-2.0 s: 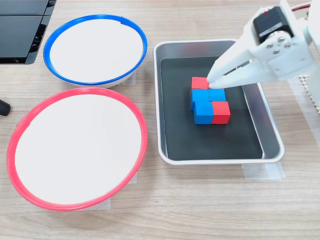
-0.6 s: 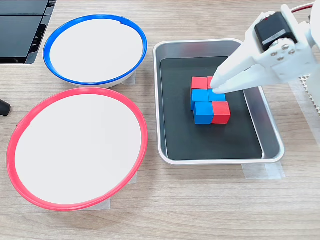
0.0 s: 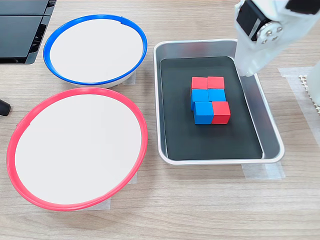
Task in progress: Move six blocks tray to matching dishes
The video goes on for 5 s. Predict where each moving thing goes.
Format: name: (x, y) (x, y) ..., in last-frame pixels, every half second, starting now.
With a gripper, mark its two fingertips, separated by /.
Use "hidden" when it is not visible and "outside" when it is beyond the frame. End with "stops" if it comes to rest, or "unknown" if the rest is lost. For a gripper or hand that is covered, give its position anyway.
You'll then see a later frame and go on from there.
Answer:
red block: (215, 86) hidden hidden hidden (209, 83) (212, 89) (149, 112) (95, 132) (80, 144) (70, 151) (70, 151)
red block: (199, 86) (194, 84) (189, 84) (184, 84) (180, 84) (179, 83) hidden hidden hidden (179, 83) (193, 88)
blue block: (199, 99) (174, 102) (169, 103) stops
blue block: (217, 98) (190, 101) (186, 101) (187, 102) (187, 103) (187, 103) (187, 103) (187, 103) (187, 103) (187, 103) (188, 105)
blue block: (203, 113) (203, 114) (201, 115) (198, 116) stops
metal tray: (216, 102) (216, 102) (214, 102) (211, 102) stops
gripper: (245, 75)/(245, 75) (214, 100)/(214, 100) (222, 87)/(222, 87) (206, 59)/(203, 74) (205, 77)/(205, 93) (228, 84)/(230, 98) (193, 65)/(192, 70) (112, 144)/(103, 153) (183, 57)/(183, 57) (196, 77)/(169, 74) (197, 85)/(189, 86)

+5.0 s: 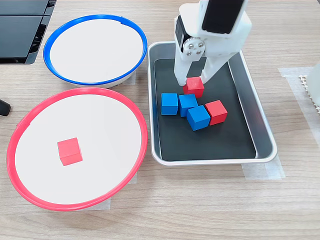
red block: (193, 88) (94, 110) (91, 139) (90, 151) stops
blue block: (169, 104) (169, 104) (169, 104) (171, 103) (175, 101) (161, 79) (120, 53) (94, 62) stops
blue block: (188, 105) (188, 106) (188, 106) (190, 105) (192, 105) (194, 104) (194, 104) (194, 104) (194, 104) (194, 104) (180, 99)
gripper: (197, 85)/(189, 86) (102, 103)/(91, 102) (154, 104)/(152, 105) (169, 80)/(169, 98) (165, 96)/(166, 113) (182, 76)/(182, 83) (120, 55)/(115, 58) (133, 42)/(133, 42) (197, 91)/(170, 93) (213, 97)/(192, 100) (203, 102)/(187, 104)

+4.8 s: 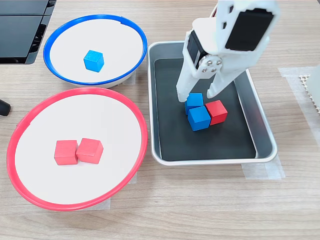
red block: (215, 113) (220, 112) (225, 111) (229, 110) (229, 110) (229, 110) (229, 110) (229, 110) (229, 110) (229, 108) (203, 113)
blue block: (94, 61) (90, 60) (87, 59) (85, 58) stops
blue block: (194, 104) (158, 91) (123, 78) (94, 67) stops
blue block: (199, 119) (199, 119) (199, 119) (199, 119) (199, 119) (195, 106) (129, 58) (105, 58) stops
gripper: (205, 100)/(185, 102) (190, 77)/(182, 77) (123, 54)/(104, 52) (186, 77)/(186, 77) (195, 110)/(204, 133) (191, 105)/(193, 112) (129, 54)/(125, 59) (134, 48)/(133, 51) (250, 85)/(248, 103) (235, 99)/(227, 116) (216, 102)/(213, 108)

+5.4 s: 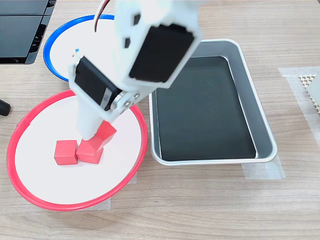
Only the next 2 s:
red block: (102, 135) (90, 157) (89, 165) stops
gripper: (105, 126)/(97, 131) (96, 107)/(90, 110) (186, 72)/(186, 72) (215, 78)/(215, 78) (216, 77)/(216, 77)

